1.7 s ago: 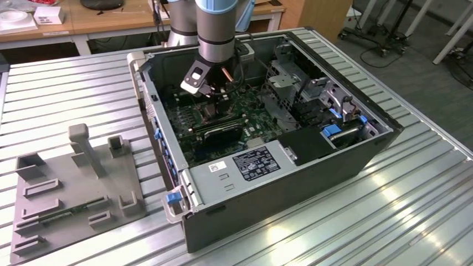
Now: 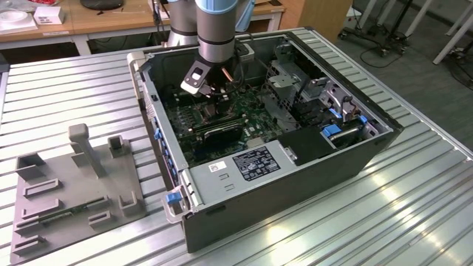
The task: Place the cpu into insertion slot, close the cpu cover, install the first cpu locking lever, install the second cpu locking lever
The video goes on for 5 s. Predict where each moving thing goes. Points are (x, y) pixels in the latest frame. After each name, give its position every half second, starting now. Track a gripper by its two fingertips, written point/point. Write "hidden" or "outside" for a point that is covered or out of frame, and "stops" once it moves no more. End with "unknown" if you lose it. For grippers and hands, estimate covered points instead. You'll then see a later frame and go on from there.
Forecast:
gripper: (220, 118)/(214, 106) (220, 118)/(214, 107) (220, 118)/(214, 107) (220, 118)/(214, 107) (221, 118)/(213, 105) (221, 117)/(213, 105) (221, 114)/(213, 101) (221, 111)/(213, 98) stops

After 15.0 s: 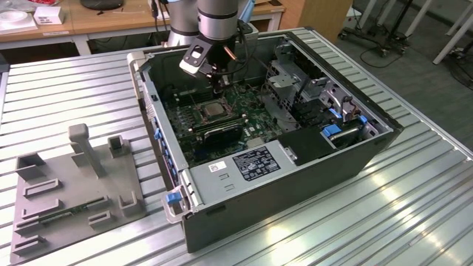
gripper: (218, 99)/(218, 99) (218, 99)/(218, 99) (218, 97)/(218, 97) (218, 94)/(218, 94) (218, 90)/(218, 90) (218, 89)/(218, 88) (218, 88)/(218, 88) (218, 88)/(218, 88) (219, 88)/(219, 88) (221, 88)/(221, 87) (224, 87)/(224, 87)

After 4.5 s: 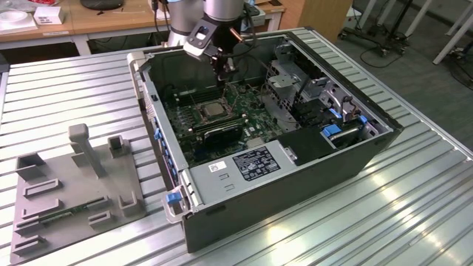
gripper: (221, 88)/(221, 87) (224, 87)/(224, 87) (228, 86)/(228, 86) (232, 85)/(231, 85) (235, 84)/(235, 84) (238, 83)/(238, 83) (241, 83)/(241, 83) (243, 82)/(243, 82) (243, 83)/(243, 83) (243, 85)/(243, 85) (242, 87)/(242, 87)

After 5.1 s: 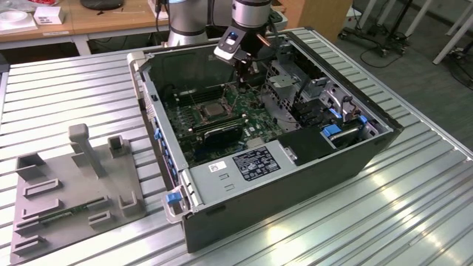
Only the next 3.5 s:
metal cpu cover: (231, 98) (231, 98) (231, 98) (231, 98) (227, 100) (223, 103) (219, 106) (216, 108)
gripper: (242, 88)/(242, 88) (242, 89)/(242, 89) (242, 89)/(242, 89) (242, 89)/(242, 89) (239, 90)/(238, 90) (236, 91)/(236, 91) (234, 92)/(234, 92) (232, 93)/(232, 93)

